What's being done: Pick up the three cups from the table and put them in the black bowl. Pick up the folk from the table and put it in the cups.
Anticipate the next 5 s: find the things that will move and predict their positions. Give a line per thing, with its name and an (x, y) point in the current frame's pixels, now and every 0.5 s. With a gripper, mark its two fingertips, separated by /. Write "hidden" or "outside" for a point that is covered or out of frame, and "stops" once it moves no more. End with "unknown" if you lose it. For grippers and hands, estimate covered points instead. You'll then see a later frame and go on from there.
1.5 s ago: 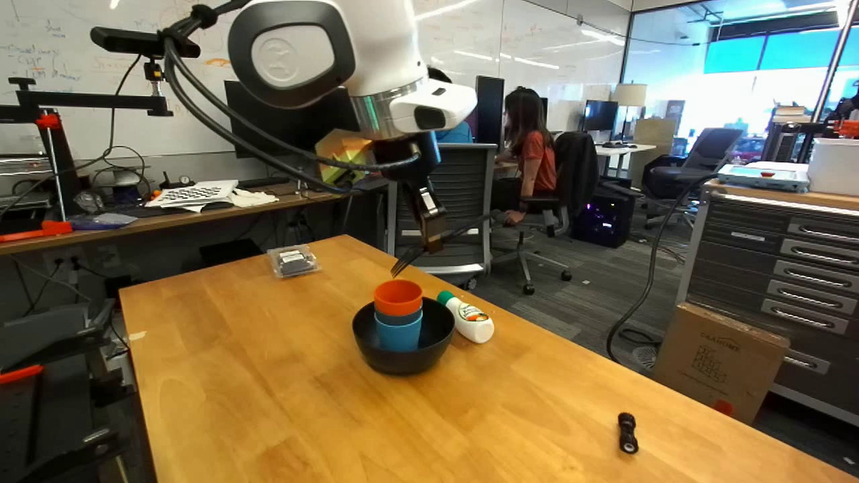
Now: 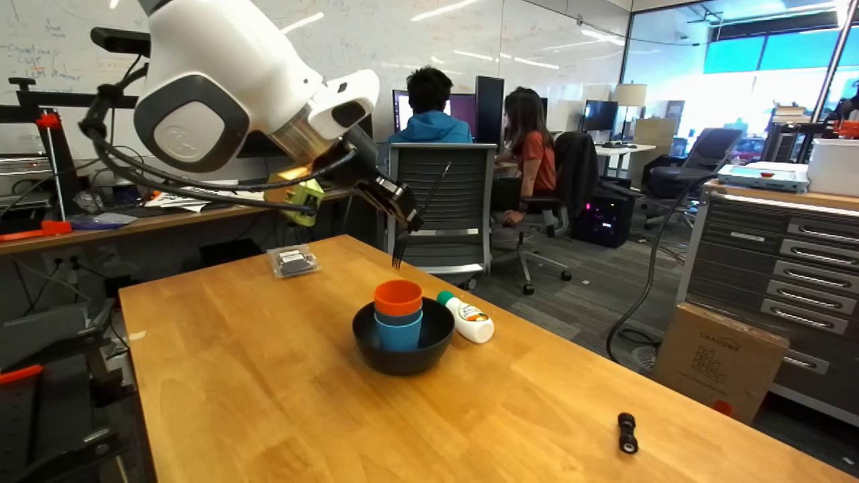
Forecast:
black plastic fork: (417, 220) (418, 244) (412, 246) (413, 239) (421, 236) (421, 250) (419, 260) (414, 287) (412, 297) stops
gripper: (418, 225)/(413, 224) (416, 254)/(412, 252) (413, 257)/(409, 254) (408, 241)/(405, 238) (420, 245)/(416, 242) (419, 257)/(416, 254) (417, 265)/(414, 262) (417, 286)/(409, 277) (422, 292)/(397, 268) (393, 268)/(366, 243) (319, 278)/(294, 251)

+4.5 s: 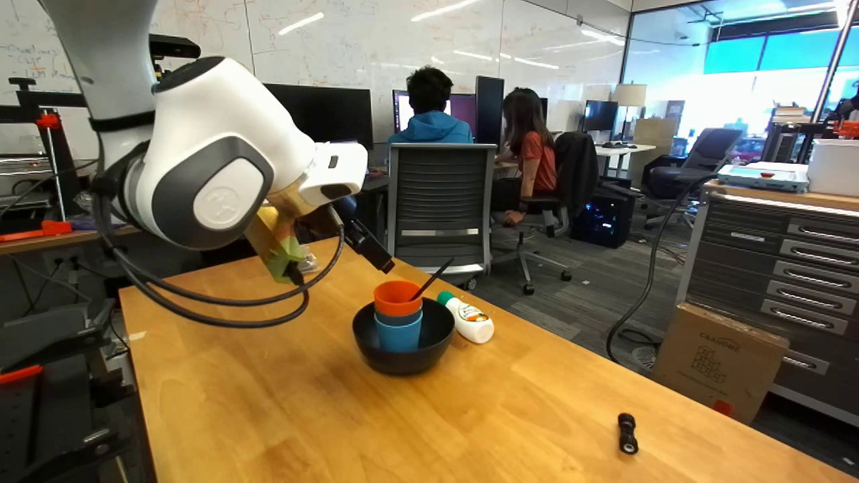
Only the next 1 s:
gripper: (389, 267)/(361, 242) (316, 281)/(291, 253) (316, 294)/(297, 261)

